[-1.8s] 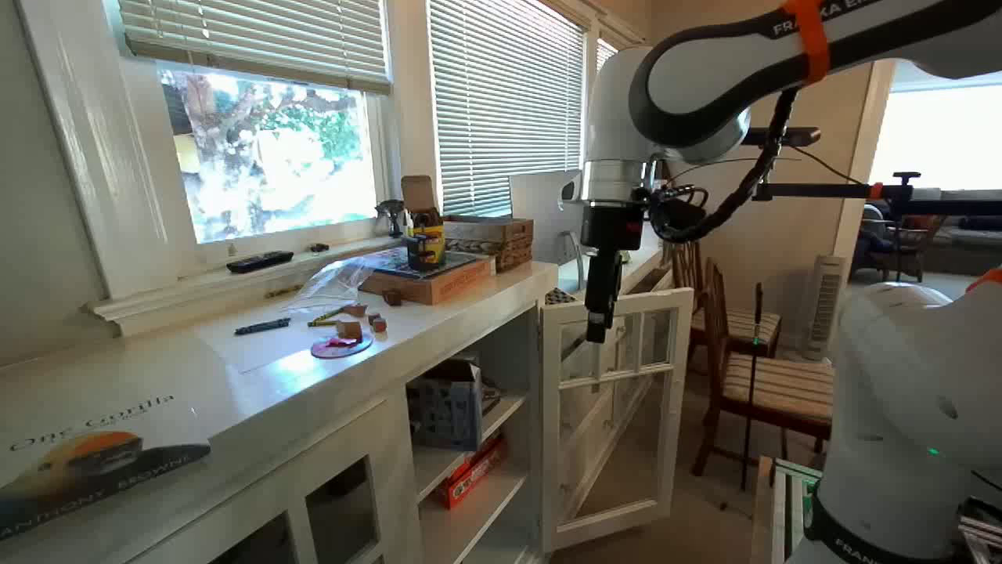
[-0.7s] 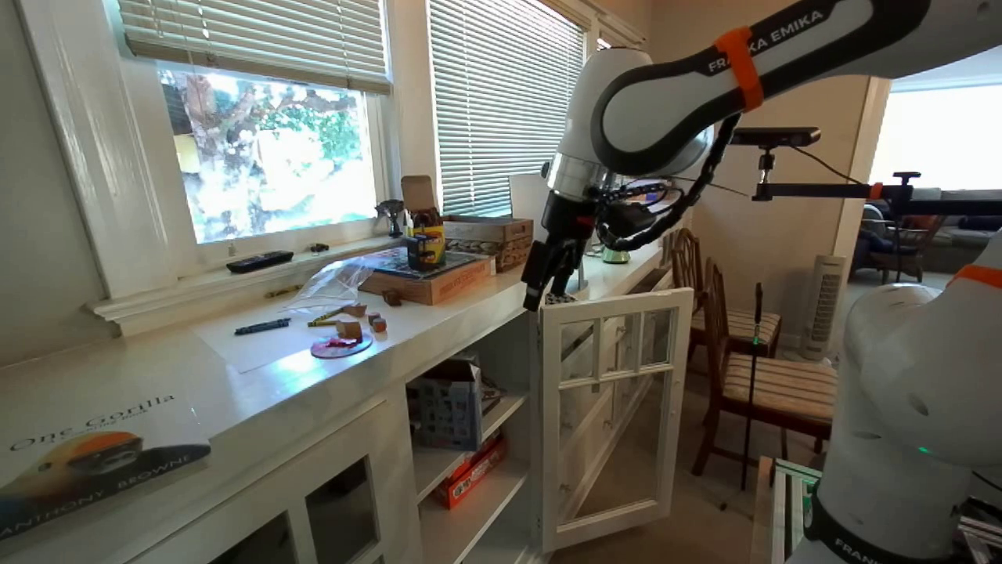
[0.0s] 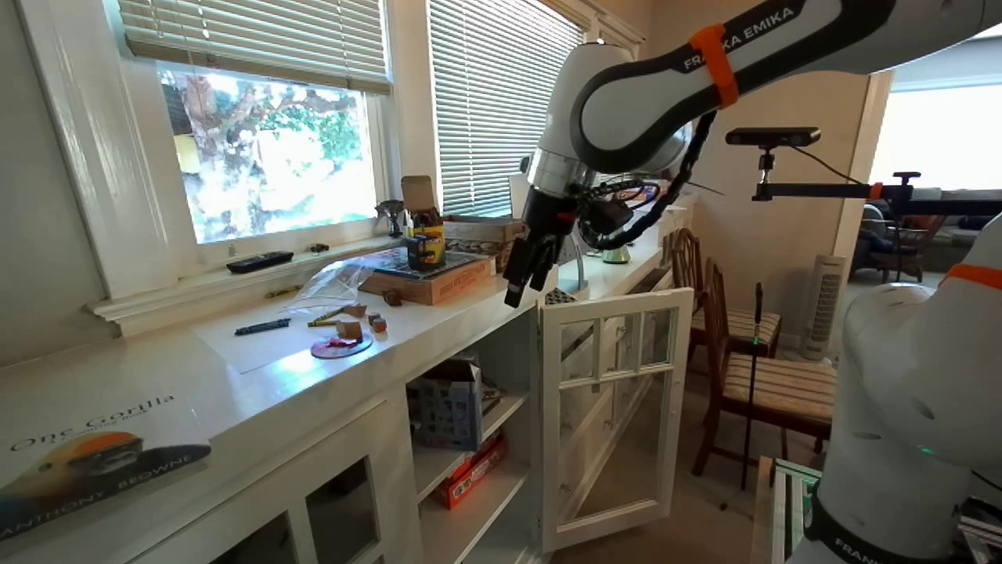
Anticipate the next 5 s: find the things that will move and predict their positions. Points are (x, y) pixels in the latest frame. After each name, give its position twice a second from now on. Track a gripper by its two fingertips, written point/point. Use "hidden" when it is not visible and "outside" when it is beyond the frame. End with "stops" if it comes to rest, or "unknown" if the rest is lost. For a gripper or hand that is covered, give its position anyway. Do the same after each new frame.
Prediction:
gripper: (534, 290)/(513, 306) (532, 282)/(505, 295) (504, 287)/(483, 303) (486, 291)/(465, 306) (466, 291)/(443, 306) (449, 299)/(425, 314) (449, 299)/(423, 314) (445, 286)/(417, 302) (413, 290)/(380, 303) (388, 305)/(353, 317) (369, 304)/(333, 315)

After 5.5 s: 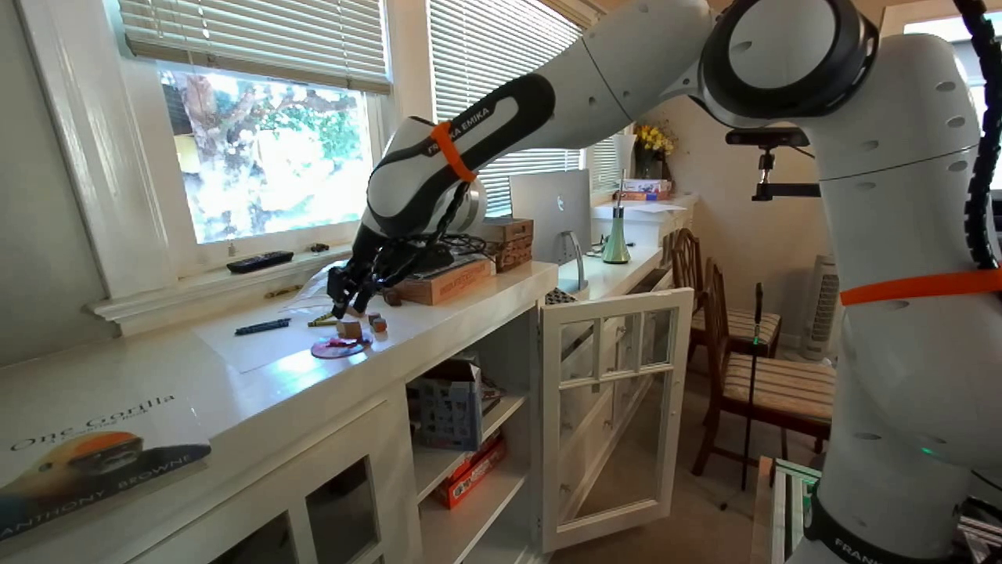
large wooden block: (349, 331) (349, 331) (349, 331) (350, 320) (351, 309) (373, 310) (395, 312) (414, 314) stops
gripper: (357, 310)/(337, 317) (367, 306)/(335, 316) (359, 318)/(337, 326) (352, 326)/(342, 330) (353, 308)/(343, 312) (377, 287)/(367, 290) (408, 305)/(398, 308) (421, 313)/(411, 316) (429, 309)/(406, 319) (429, 299)/(397, 311) (411, 298)/(378, 310)

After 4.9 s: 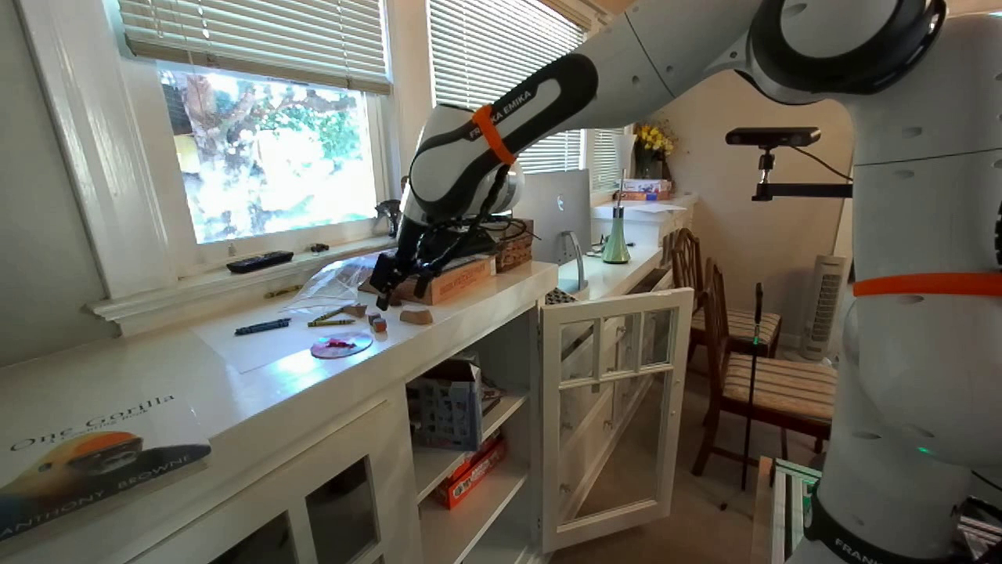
gripper: (417, 297)/(384, 309) (397, 306)/(364, 318) (378, 320)/(363, 326) (368, 323)/(368, 324) (375, 314)/(355, 320) (386, 310)/(350, 321) (383, 318)/(360, 326) (376, 323)/(375, 323) (384, 316)/(368, 322) (395, 312)/(364, 326) (387, 320)/(369, 330)

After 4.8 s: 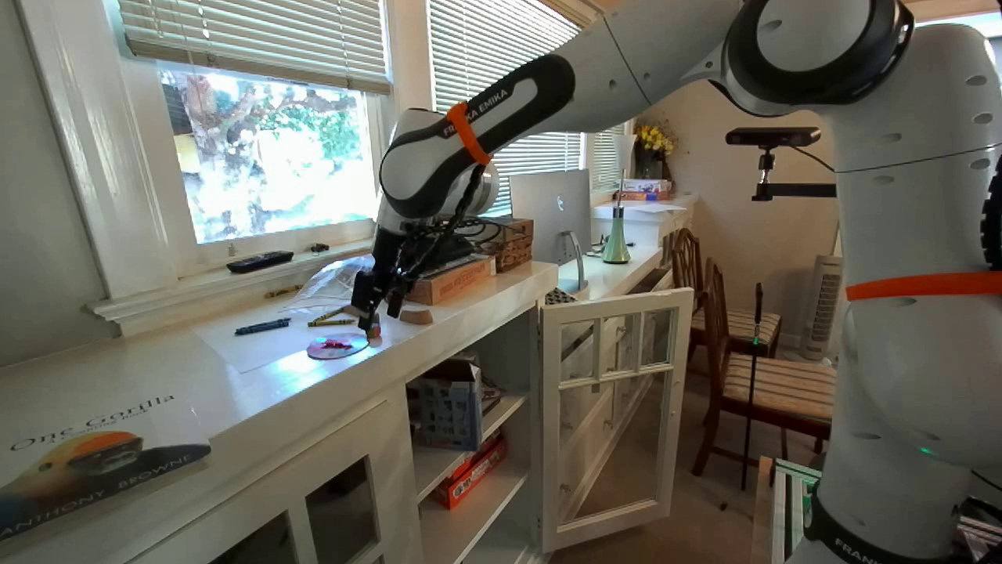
small reddish wooden block: (373, 332) (372, 331) (368, 332) (368, 334) (368, 332) (369, 328) (369, 324) (378, 316) (389, 306) (400, 297) (411, 297)
gripper: (392, 316)/(366, 329) (381, 325)/(373, 329) (375, 323)/(375, 323) (381, 320)/(369, 327) (380, 314)/(358, 329) (365, 329)/(358, 335) (366, 327)/(359, 332) (380, 305)/(373, 309) (398, 295)/(392, 299) (409, 297)/(402, 301) (414, 299)/(408, 304)

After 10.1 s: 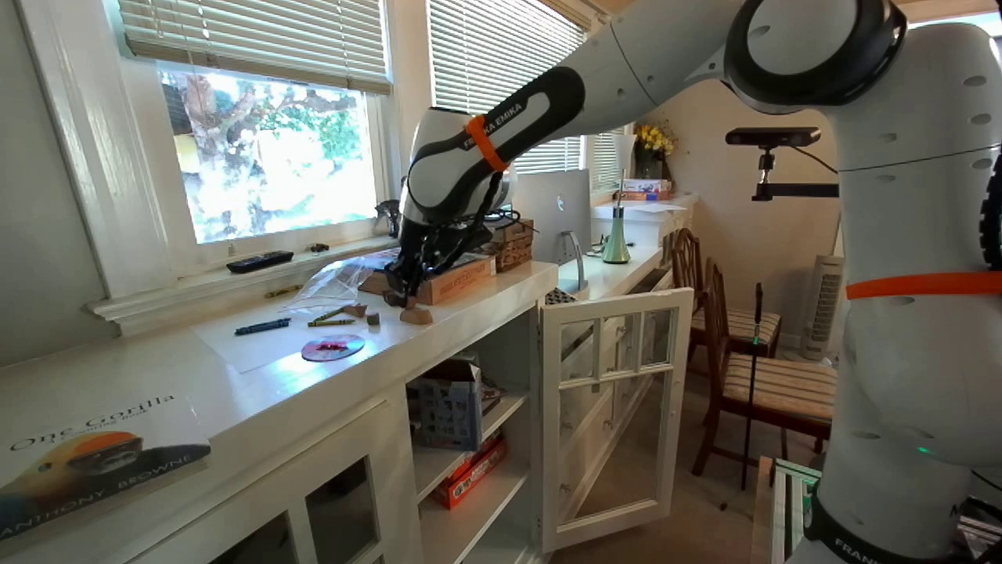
gripper: (409, 302)/(402, 306) (416, 298)/(397, 308) (416, 290)/(388, 306) (404, 288)/(378, 305) (395, 296)/(371, 313) (387, 306)/(367, 321) (382, 308)/(361, 323) (368, 313)/(357, 321) (363, 319)/(363, 319) (369, 313)/(358, 321) (376, 305)/(354, 320)

